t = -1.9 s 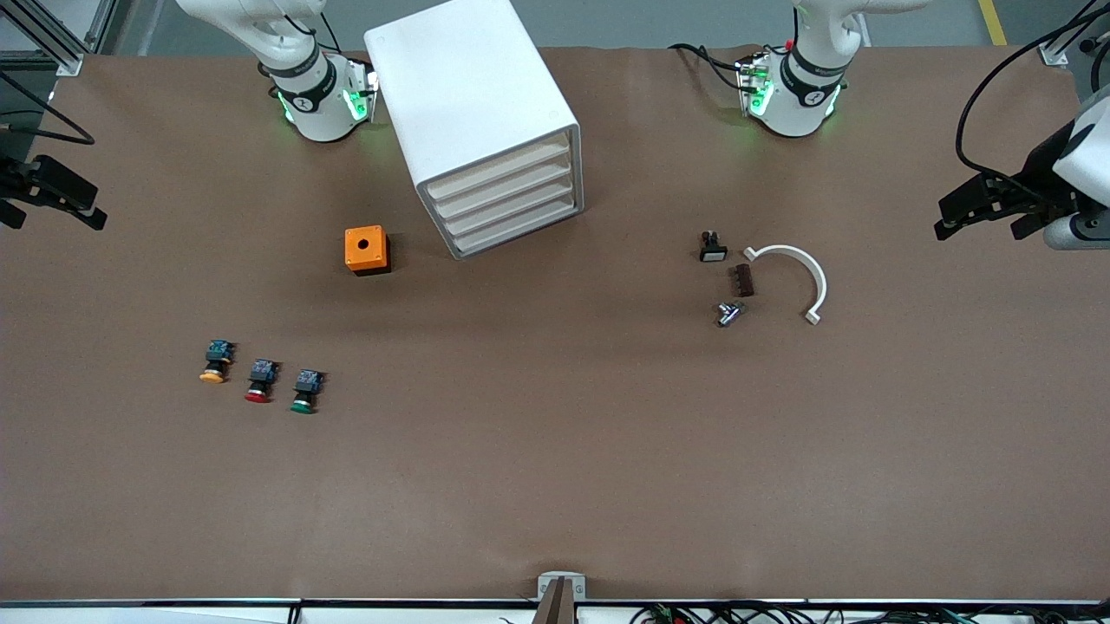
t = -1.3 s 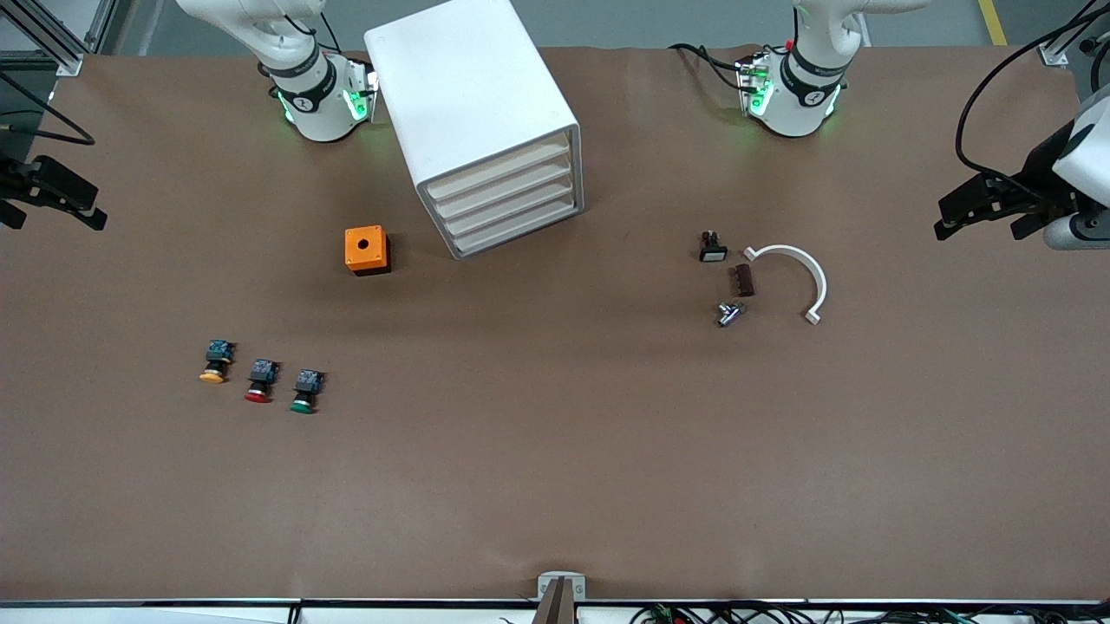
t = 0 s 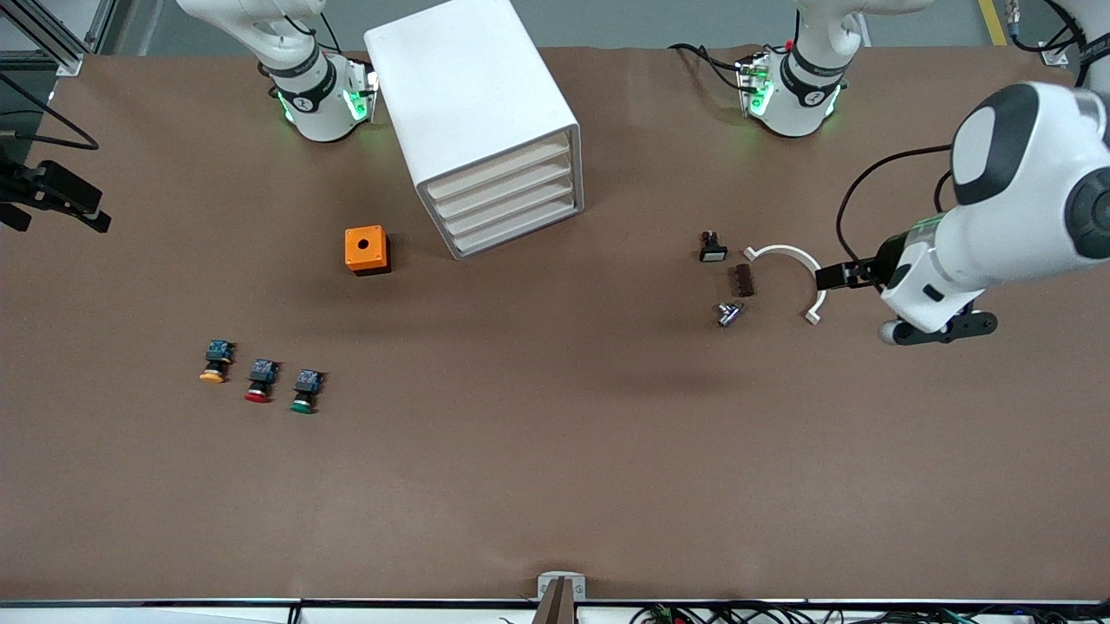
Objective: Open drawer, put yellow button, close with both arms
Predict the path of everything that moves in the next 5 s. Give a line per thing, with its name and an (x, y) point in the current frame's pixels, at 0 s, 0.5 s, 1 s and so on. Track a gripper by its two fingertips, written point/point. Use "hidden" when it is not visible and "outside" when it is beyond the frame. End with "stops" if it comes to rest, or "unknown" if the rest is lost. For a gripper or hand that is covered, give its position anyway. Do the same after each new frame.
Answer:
robot's left gripper: (819, 284)/(876, 276) (800, 285)/(853, 269) (756, 302)/(792, 259) (686, 296)/(702, 243) (633, 267)/(637, 222) (593, 232)/(593, 190) (565, 203)/(564, 176) (553, 189)/(551, 171) (537, 167)/(536, 150) (528, 152)/(527, 143) (529, 150)/(528, 146)
robot's right gripper: (31, 225)/(105, 226) (35, 240)/(106, 238) (13, 273)/(81, 268) (38, 305)/(97, 304) (86, 334)/(138, 335) (147, 350)/(192, 351) (170, 353)/(213, 355) (188, 351)/(227, 353) (202, 347)/(229, 347) (208, 347)/(226, 347) (207, 335)/(224, 334)

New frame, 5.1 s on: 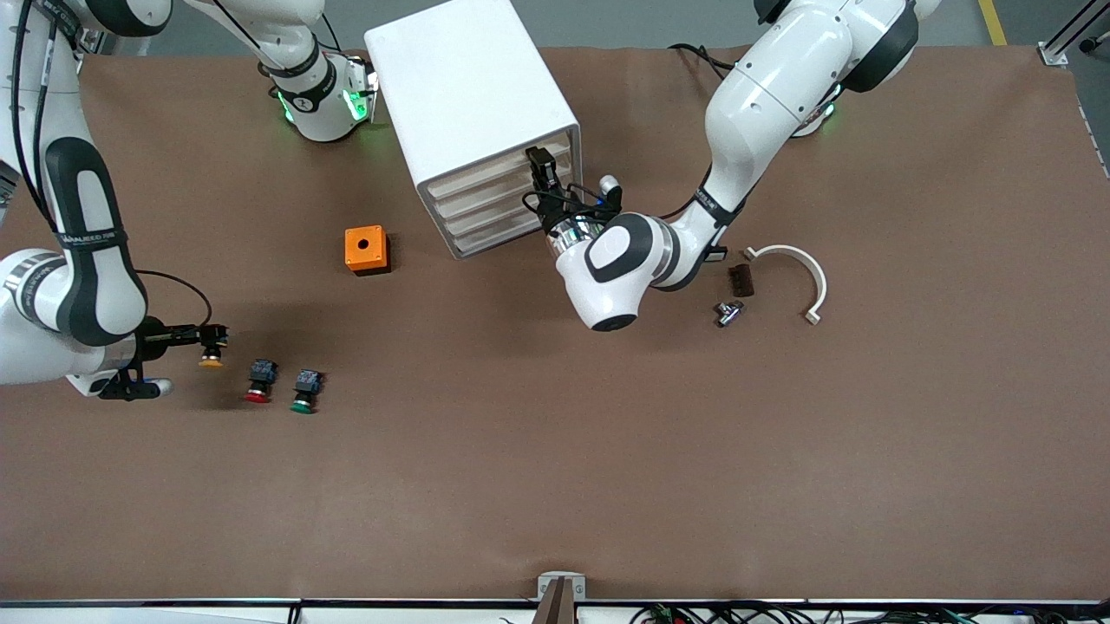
yellow push button: (212, 345) (213, 329) (231, 305) (283, 274) (354, 237) (433, 216) (483, 207) (503, 208) (514, 213) stops
white drawer: (498, 159) (501, 168) (508, 184) (512, 192) stops
robot's left gripper: (529, 150)/(528, 146) (535, 166)/(534, 161) (554, 200)/(554, 193) (564, 217)/(564, 209) (569, 231)/(569, 213) (567, 260)/(585, 217) (581, 278)/(614, 237) (593, 313)/(631, 276) (589, 330)/(630, 297) (588, 334)/(631, 304) (565, 318)/(612, 293)
robot's right gripper: (204, 331)/(220, 330) (208, 311)/(226, 313) (229, 284)/(249, 290) (288, 250)/(307, 261) (362, 210)/(380, 227) (450, 193)/(463, 213) (509, 184)/(519, 204) (536, 181)/(544, 201) (533, 191)/(540, 211) (526, 187)/(539, 225) (430, 210)/(453, 258)

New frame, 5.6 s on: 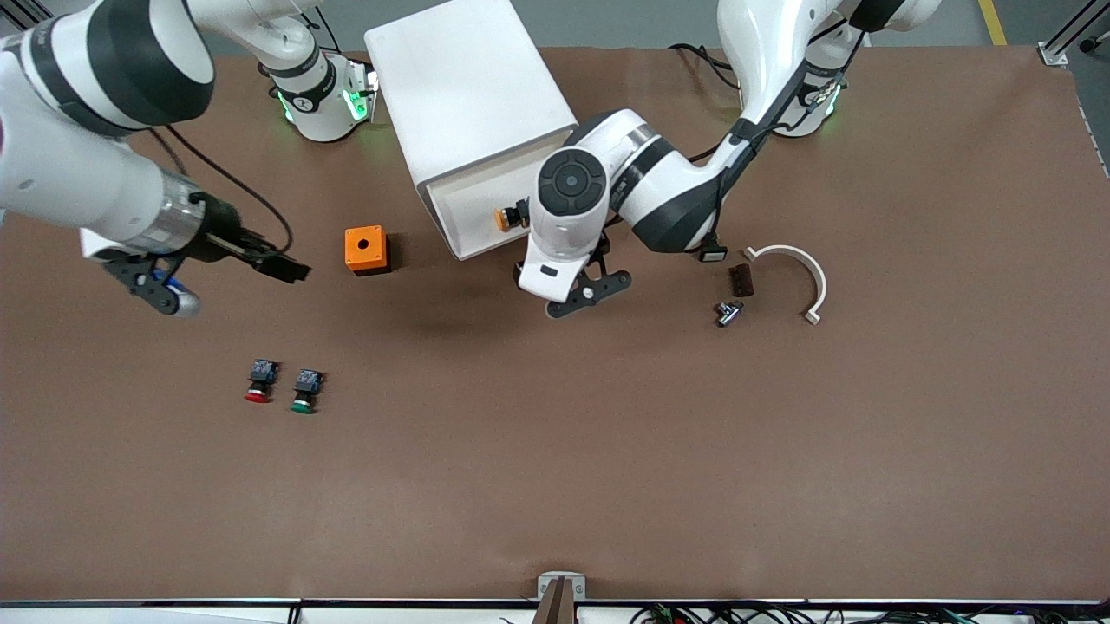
yellow push button: (515, 217) hidden hidden (498, 175) (495, 166) stops
white drawer: (512, 192) (512, 192) (506, 180) (501, 166) stops
robot's left gripper: (535, 283)/(583, 262) (513, 249)/(559, 230) (504, 227)/(549, 206) (497, 212)/(540, 189) (490, 199)/(532, 174) (488, 195)/(530, 169) (491, 201)/(532, 175) (547, 257)/(594, 230) (696, 277)/(750, 259) (829, 259)/(891, 253) (861, 249)/(925, 246)
robot's right gripper: (263, 242)/(307, 271) (144, 245)/(202, 255) (48, 213)/(117, 219) (15, 204)/(90, 210) (5, 224)/(80, 229) (3, 237)/(79, 241) (14, 233)/(89, 236) stops

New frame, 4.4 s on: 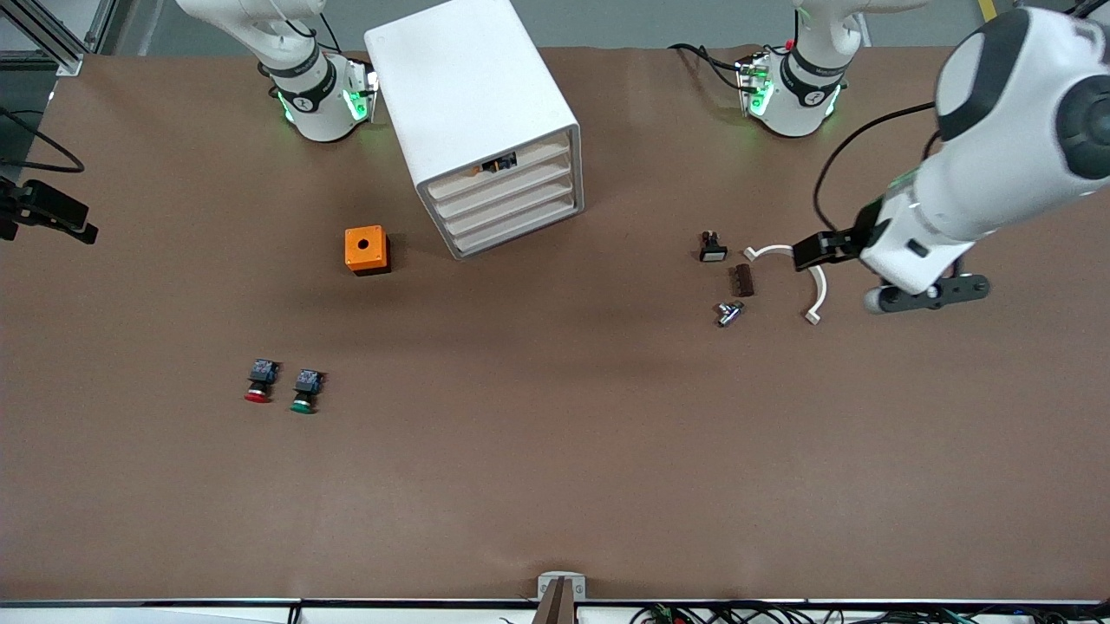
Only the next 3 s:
robot's left gripper: (800, 265)/(860, 256) (855, 249)/(918, 245) (882, 242)/(947, 240) (895, 237)/(961, 234) (939, 218)/(1008, 216) (943, 211)/(1013, 209) (938, 205)/(1009, 203)

